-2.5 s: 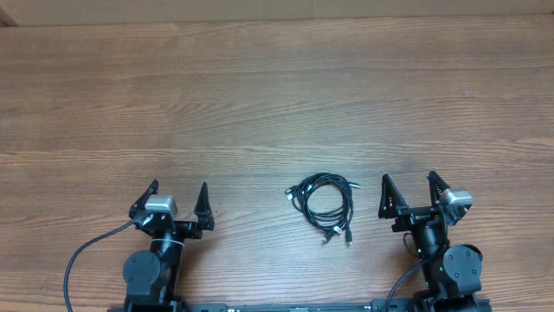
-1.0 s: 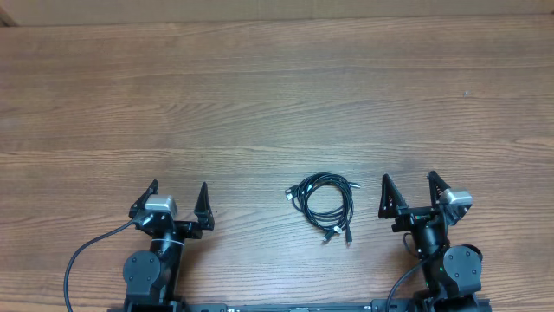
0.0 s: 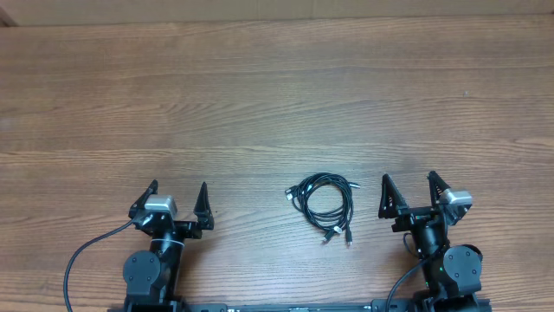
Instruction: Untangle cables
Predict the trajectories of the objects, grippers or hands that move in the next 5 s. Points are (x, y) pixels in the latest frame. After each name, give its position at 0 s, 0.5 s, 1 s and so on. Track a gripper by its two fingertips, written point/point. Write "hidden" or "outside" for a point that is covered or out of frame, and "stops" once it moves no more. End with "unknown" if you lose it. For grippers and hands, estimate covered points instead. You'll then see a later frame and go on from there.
robot's left gripper: (160, 182)/(204, 184) (160, 182)/(204, 184) (160, 182)/(204, 184) (160, 182)/(204, 184) (160, 182)/(204, 184) (160, 182)/(204, 184) (160, 182)/(204, 184) (160, 182)/(204, 184) (160, 182)/(204, 184) (170, 178)/(214, 186) (175, 187)/(220, 203)
robot's right gripper: (388, 178)/(429, 174) (388, 178)/(429, 174) (388, 178)/(429, 174) (388, 178)/(429, 174) (372, 186)/(410, 175) (371, 196)/(410, 178) (366, 170)/(405, 159) (333, 161)/(364, 164) (336, 170)/(347, 172) (330, 167)/(362, 173) (330, 164)/(362, 170)

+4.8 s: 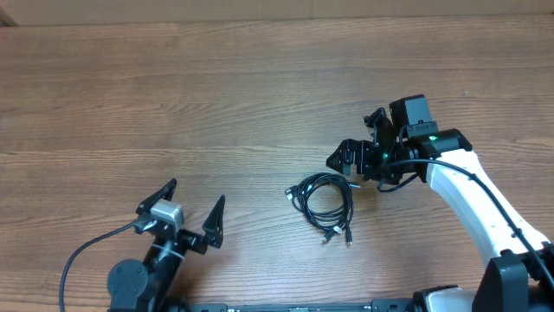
robot's left gripper: (178, 181)/(222, 196) (172, 188)/(219, 204) (173, 172)/(219, 177) (188, 174)/(229, 169) (215, 179)/(253, 173) (252, 175)/(253, 175) (252, 166)/(259, 164) (255, 142)/(255, 142) (247, 140)/(247, 140) (258, 151)/(258, 151) (257, 156)/(258, 156)
robot's right gripper: (330, 164)/(362, 170) (330, 164)/(362, 170) (329, 161)/(361, 166) (329, 160)/(361, 166) (329, 160)/(361, 166) (329, 160)/(361, 165) (333, 159)/(366, 164) (336, 158)/(371, 163) (336, 155)/(371, 160) (337, 145)/(370, 158) (338, 143)/(371, 156)

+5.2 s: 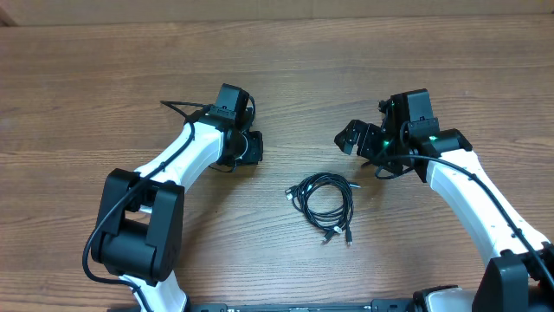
robot's left gripper: (252, 157)/(259, 156) (249, 162)/(259, 161) (248, 162)/(261, 160) (249, 156)/(263, 154) (251, 147)/(266, 145) (245, 144)/(267, 142) (243, 144)/(269, 142) (242, 144)/(270, 142) (255, 143)/(257, 143) (255, 140)/(258, 140) (278, 143)/(281, 144)
robot's right gripper: (338, 141)/(371, 155) (338, 141)/(372, 154) (339, 141)/(372, 154) (340, 139)/(374, 152) (340, 140)/(374, 154) (340, 138)/(373, 151) (340, 127)/(373, 140) (339, 120)/(372, 132) (337, 119)/(367, 136) (338, 118)/(367, 137) (332, 140)/(351, 152)

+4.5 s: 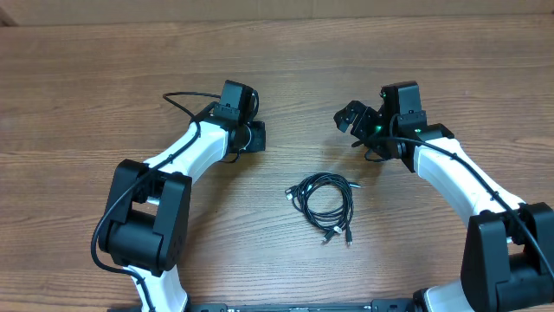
coiled black cable bundle: (325, 203) (325, 203) (325, 203) (325, 203) (315, 202) (304, 200) stops
robot's left gripper: (255, 140)/(258, 140) (278, 143)/(281, 144) (290, 159)/(298, 161) (299, 171)/(308, 175) (297, 172)/(307, 177) (283, 169)/(294, 175) (279, 164)/(283, 166) (274, 161)/(279, 164) (276, 168)/(285, 174) (280, 170)/(287, 176) (281, 168)/(289, 175)
robot's right gripper: (338, 118)/(367, 137) (332, 140)/(351, 152) (348, 185)/(367, 194) (344, 197)/(360, 207) (333, 195)/(347, 203) (318, 190)/(327, 195) (315, 184)/(328, 191) (314, 182)/(329, 191) (313, 174)/(325, 183) (307, 180)/(317, 187) (307, 180)/(316, 188)

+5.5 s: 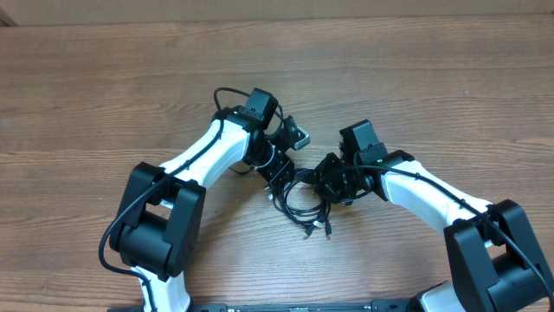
robot's left gripper: (285, 171)/(293, 178) (283, 172)/(289, 178) (283, 173)/(284, 174) (287, 175)/(287, 175) (298, 177)/(298, 177) (301, 179)/(301, 179) (299, 178)/(300, 179) (298, 178)/(298, 178) (293, 177)/(293, 177) (284, 173)/(289, 178) (282, 174)/(288, 181)
robot's right gripper: (305, 182)/(314, 190) (305, 182)/(314, 191) (306, 179)/(315, 188) (306, 177)/(315, 186) (306, 175)/(314, 185) (303, 183)/(308, 187) (308, 183)/(314, 188) (303, 182)/(309, 187) (298, 183)/(304, 186) (294, 175)/(300, 179) (297, 180)/(297, 180)

